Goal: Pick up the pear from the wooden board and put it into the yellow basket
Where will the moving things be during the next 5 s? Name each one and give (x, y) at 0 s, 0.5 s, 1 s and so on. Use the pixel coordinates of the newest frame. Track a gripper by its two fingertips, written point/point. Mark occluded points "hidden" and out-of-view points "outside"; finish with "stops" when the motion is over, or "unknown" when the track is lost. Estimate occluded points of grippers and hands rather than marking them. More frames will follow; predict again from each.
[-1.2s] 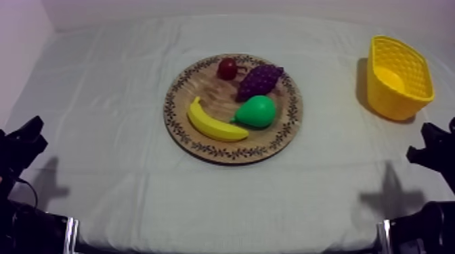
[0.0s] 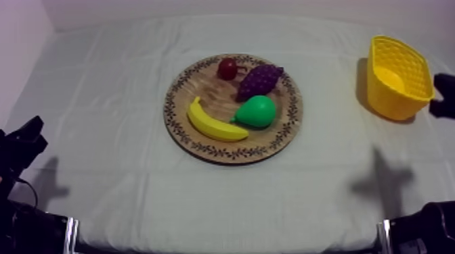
green pear: (255, 112) (255, 112) (255, 112) (255, 112) (255, 112) (255, 112) (255, 112) (255, 112) (261, 99) (269, 82) (300, 58)
robot's right gripper: (432, 80)/(432, 80) (427, 24)/(427, 24) (392, 6)/(392, 6) (337, 26)/(337, 25) (310, 59)/(319, 38) (294, 89)/(305, 55) (264, 104)/(275, 74) (248, 123)/(259, 95) (246, 130)/(254, 108) (250, 120)/(257, 103) (279, 59)/(292, 45)

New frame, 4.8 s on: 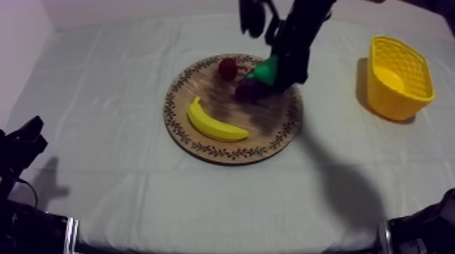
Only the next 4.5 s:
green pear: (273, 72) (340, 37) (389, 25) (412, 47) (381, 64) (393, 89) hidden hidden hidden hidden
robot's right gripper: (264, 94)/(273, 77) (319, 28)/(335, 21) (377, 33)/(395, 33) (390, 52)/(408, 54) (397, 45)/(424, 52) (410, 28)/(435, 36) (411, 27)/(426, 30) (426, 72)/(427, 72) (408, 129)/(409, 129) (415, 126)/(415, 126)

